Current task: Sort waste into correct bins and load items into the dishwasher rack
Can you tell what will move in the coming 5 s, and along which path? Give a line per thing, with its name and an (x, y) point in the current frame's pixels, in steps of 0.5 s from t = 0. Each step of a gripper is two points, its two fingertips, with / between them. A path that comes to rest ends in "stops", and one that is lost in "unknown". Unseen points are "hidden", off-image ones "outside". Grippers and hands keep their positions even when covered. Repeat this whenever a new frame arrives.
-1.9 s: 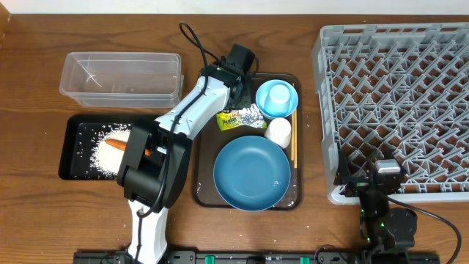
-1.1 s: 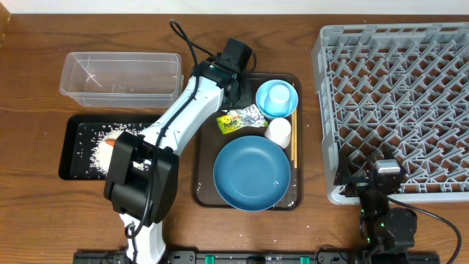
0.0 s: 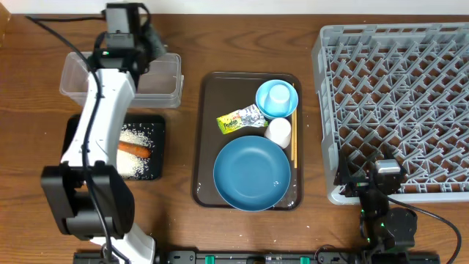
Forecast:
yellow foil snack wrapper: (241, 120) (241, 120) (241, 120) (241, 120) (241, 120) (241, 120) (241, 122) (234, 125) (231, 100) (229, 78) (229, 78)
robot's left gripper: (150, 42)/(151, 41) (132, 59)/(154, 46) (139, 64)/(154, 56) (202, 78)/(224, 74) (236, 111)/(259, 114) (250, 126)/(271, 131) (259, 124)/(268, 127) (259, 116)/(259, 116) (193, 44)/(193, 44) (170, 52)/(188, 47) (230, 82)/(249, 79)

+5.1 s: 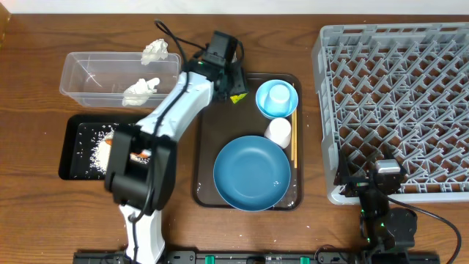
yellow foil snack wrapper: (229, 78) (229, 78) (229, 78) (229, 78) (229, 78) (229, 78) (230, 78) (235, 80) (235, 82) (237, 88) (239, 89)
robot's left gripper: (231, 87)/(250, 82) (223, 85)/(241, 80) (222, 85)/(240, 79) (223, 86)/(241, 80) (224, 89)/(242, 83) (228, 90)/(242, 86) (232, 91)/(238, 89) (236, 90)/(236, 90) (232, 62)/(233, 62) (211, 66)/(236, 58) (226, 89)/(249, 85)

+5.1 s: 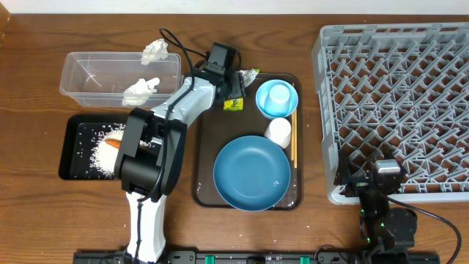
yellow foil snack wrapper: (239, 89) (240, 89) (239, 91) (214, 52) (167, 39) (152, 54) (151, 68) (150, 81) stops
robot's left gripper: (227, 90)/(247, 87) (230, 95)/(241, 93) (234, 100)/(235, 100) (228, 57)/(228, 57) (154, 50)/(155, 48) (140, 63)/(149, 53) (119, 18)/(143, 6) outside (144, 13)/(164, 9) (144, 18)/(168, 15) (142, 33)/(165, 33)

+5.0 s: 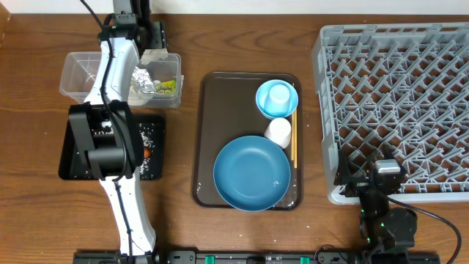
robot's left gripper: (142, 33)/(165, 33) (143, 43)/(167, 43) (143, 45)/(168, 45) (134, 32)/(162, 29) (122, 52)/(151, 39) (122, 78)/(151, 61) (54, 132)/(74, 95) (40, 141)/(56, 101) stops
robot's right gripper: (341, 151)/(382, 148) (341, 151)/(382, 148) (341, 151)/(382, 148) (341, 151)/(382, 148) (341, 151)/(382, 148) (341, 151)/(382, 148) (341, 151)/(382, 148) (329, 152)/(361, 143) (335, 154)/(354, 139) (315, 105)/(345, 106) (252, 110)/(287, 101)

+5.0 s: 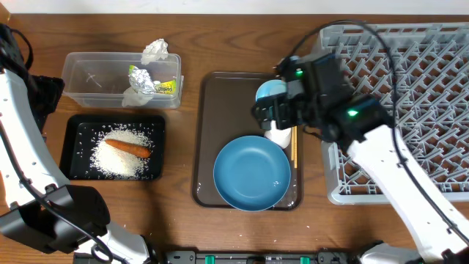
large blue plate: (251, 173) (251, 173) (252, 172) (252, 170) (253, 169) (252, 169) (251, 170) (245, 165) (253, 126) (379, 48) (416, 21)
robot's right gripper: (252, 110)/(287, 101) (263, 130)/(299, 127) (263, 139)/(294, 139) (266, 136)/(294, 136) (255, 132)/(283, 131) (202, 170)/(226, 160) (205, 193)/(222, 184) (211, 181)/(211, 181) (216, 134)/(216, 134) (355, 46)/(355, 46) (410, 16)/(410, 16)

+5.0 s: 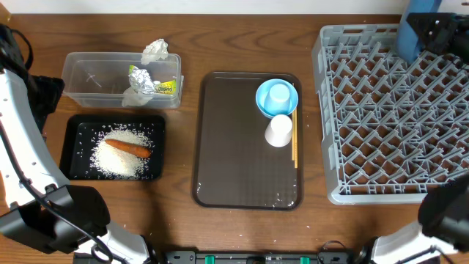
large blue plate: (416, 21) (422, 32) (427, 43) (417, 38) (407, 34) (406, 32) (401, 28) (404, 33) (417, 43) (426, 57) (421, 80)
robot's right gripper: (410, 16)/(410, 16) (408, 26)/(408, 26) (429, 36)/(429, 36) (413, 31)/(413, 31) (402, 33)/(402, 33) (411, 30)/(411, 30) (393, 28)/(393, 28) (404, 31)/(404, 31) (415, 46)/(416, 47) (434, 45)/(443, 57) (413, 39)/(433, 53)

